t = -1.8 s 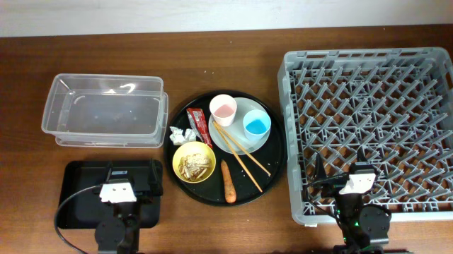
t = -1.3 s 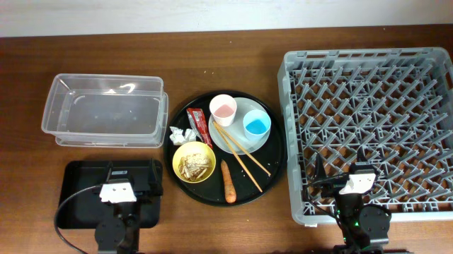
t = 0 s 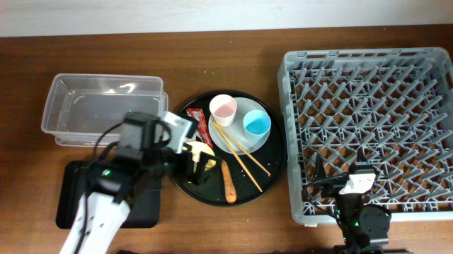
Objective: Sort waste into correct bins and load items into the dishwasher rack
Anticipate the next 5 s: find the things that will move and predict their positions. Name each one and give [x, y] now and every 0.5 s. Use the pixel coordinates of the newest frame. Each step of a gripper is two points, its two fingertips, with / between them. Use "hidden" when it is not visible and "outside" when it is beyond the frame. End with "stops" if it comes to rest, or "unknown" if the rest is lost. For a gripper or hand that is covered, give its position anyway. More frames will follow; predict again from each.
orange carrot: [228, 182] [228, 182] hidden hidden hidden [231, 183] hidden hidden hidden [105, 210] hidden
robot's left gripper: [188, 147]/[216, 159] [234, 169]/[235, 170] [223, 175]/[235, 175] [227, 181]/[240, 181] [225, 179]/[241, 178] [226, 185]/[242, 184] [232, 166]/[238, 166] [120, 191]/[126, 185] [145, 159]/[164, 148] [202, 162]/[217, 163] [211, 165]/[213, 166]

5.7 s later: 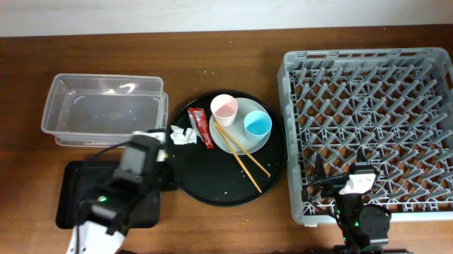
yellow bowl: hidden hidden [113, 165] [109, 167] [107, 169] [103, 164] [104, 165] [109, 164] [135, 163] [187, 153] [205, 164]
rice and food scraps: hidden hidden [107, 176] [111, 188] [113, 195] stops
robot's left gripper: [172, 166]/[172, 166] [126, 162]/[126, 162] [114, 156]/[114, 156] [95, 154]/[95, 154] [101, 160]/[101, 160] [98, 156]/[98, 156] [98, 157]/[98, 157] [100, 157]/[100, 157] [136, 153]/[136, 153] [202, 149]/[202, 149] [224, 162]/[224, 162]

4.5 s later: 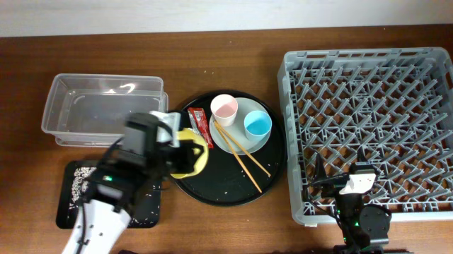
yellow bowl: [187, 153] [205, 164] [206, 166] [208, 169] stops
robot's left gripper: [202, 149]/[202, 149] [224, 162]/[224, 162] [220, 168]/[224, 168] [211, 145]/[227, 145] [180, 132]/[194, 128] [178, 139]/[191, 134] [178, 148]/[188, 139] [181, 145]/[183, 144] [160, 120]/[160, 120] [110, 125]/[117, 117] [146, 106]/[165, 100]

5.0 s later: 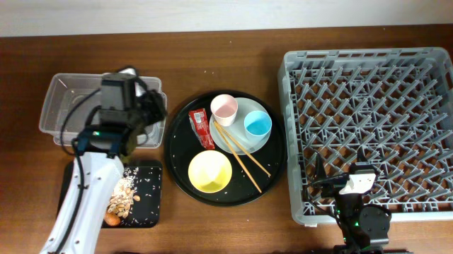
red sauce packet: [202, 128] [202, 128] [202, 128] [200, 130] [176, 125] [145, 118] [146, 117] [152, 109] [152, 113] stops
robot's left gripper: [146, 106]/[165, 100] [188, 124]/[202, 123] [192, 129]/[202, 128] [197, 131]/[197, 131] [176, 108]/[176, 108] [123, 109]/[123, 109] [143, 119]/[143, 119] [154, 111]/[154, 111] [149, 109]/[152, 107] [128, 117]/[154, 98] [138, 138]/[165, 122]

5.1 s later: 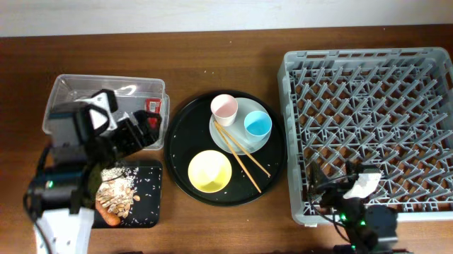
pink cup: [224, 110] [224, 110] [224, 110] [224, 110] [224, 110] [224, 110] [225, 111] [218, 87] [260, 99] [258, 93] [271, 90]
robot's left gripper: [131, 132]/[160, 118] [123, 139]/[154, 124] [126, 144]/[156, 128] [145, 153]/[167, 143] [203, 102]/[222, 100] [209, 108]/[219, 107] [213, 109]/[215, 109] [205, 86]/[205, 86] [250, 91]/[250, 91] [247, 93]/[247, 93] [236, 94]/[244, 94]
robot's right gripper: [313, 161]/[346, 161] [309, 152]/[329, 149] [254, 162]/[267, 156] [232, 158]/[246, 149] [279, 133]/[301, 129] [289, 133]/[311, 131] [290, 135]/[312, 133] [291, 131]/[316, 128] [264, 121]/[277, 104] [269, 106]/[275, 96] [279, 96]/[288, 86]

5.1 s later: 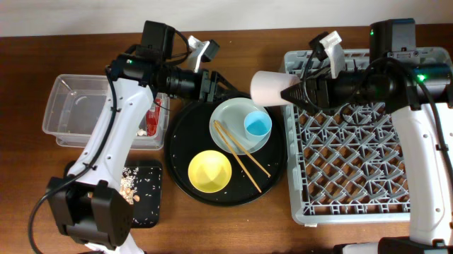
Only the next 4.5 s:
pink cup: [274, 89] [297, 94] [309, 101] [307, 106] stops
blue cup: [258, 126] [258, 126] [258, 126] [258, 126] [255, 122] [242, 91] [252, 81] [281, 91] [312, 103] [336, 124]
robot's left gripper: [227, 92]/[238, 92] [211, 98]/[227, 98] [211, 99]/[226, 100] [228, 107]/[247, 110] [246, 121]/[246, 121] [224, 85]/[224, 85] [241, 75]/[241, 75] [249, 80]/[249, 80] [231, 86]/[240, 87] [221, 88]/[232, 90]
robot's right gripper: [283, 94]/[295, 86] [312, 90]/[330, 88] [302, 97]/[333, 94] [312, 98]/[349, 96] [312, 101]/[349, 100] [289, 105]/[318, 103] [271, 100]/[277, 91] [268, 95]/[268, 88] [279, 96]/[285, 90] [333, 123]/[354, 127]

